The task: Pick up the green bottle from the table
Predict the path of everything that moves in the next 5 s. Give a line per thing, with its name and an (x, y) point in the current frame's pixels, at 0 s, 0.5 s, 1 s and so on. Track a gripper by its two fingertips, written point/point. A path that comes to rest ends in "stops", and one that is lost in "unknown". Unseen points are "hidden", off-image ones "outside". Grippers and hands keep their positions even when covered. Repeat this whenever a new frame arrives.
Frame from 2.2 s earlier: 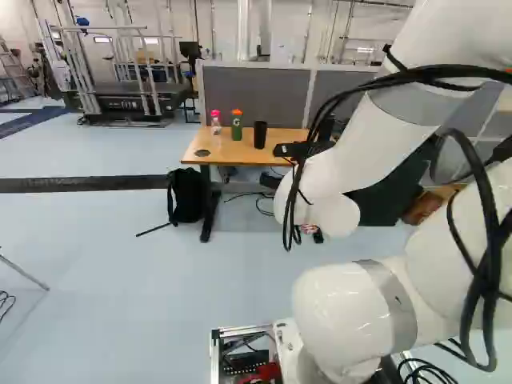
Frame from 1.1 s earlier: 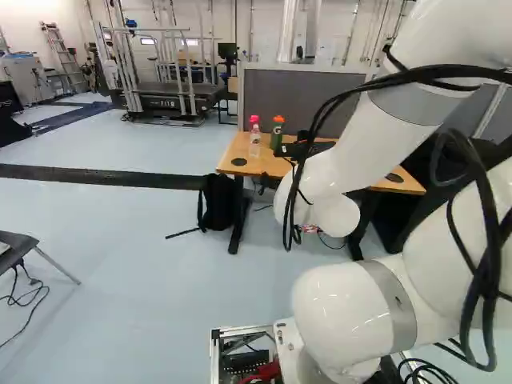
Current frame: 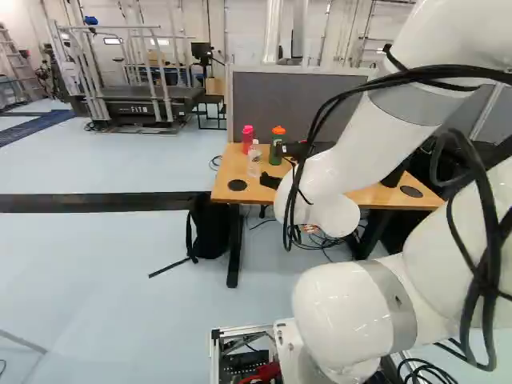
robot's right gripper: (262, 171)/(297, 170) (261, 170)/(296, 169) (260, 168)/(294, 167) (260, 159)/(293, 159) (262, 145)/(294, 145) (264, 135)/(294, 136) (262, 138)/(291, 138) (262, 138)/(290, 139) (263, 141)/(290, 142) (263, 142)/(289, 142) (274, 143)/(276, 143)

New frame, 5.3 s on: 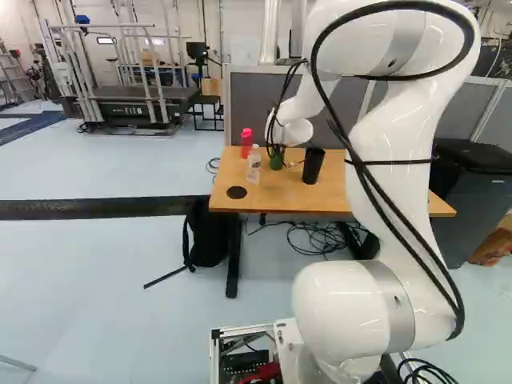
green bottle with orange cap: (278, 150) (278, 146) (281, 142) (284, 141) (285, 145) (284, 151) (283, 155) (283, 161) (282, 166) (283, 175) (283, 182)
robot's right gripper: (274, 143)/(276, 143) (275, 138)/(277, 138) (277, 134)/(279, 134) (280, 133)/(282, 133) (280, 137)/(282, 138) (279, 142)/(281, 142) (279, 146)/(282, 146) (279, 148)/(281, 148) (278, 155)/(280, 155) (277, 163)/(279, 163) (276, 168)/(279, 168)

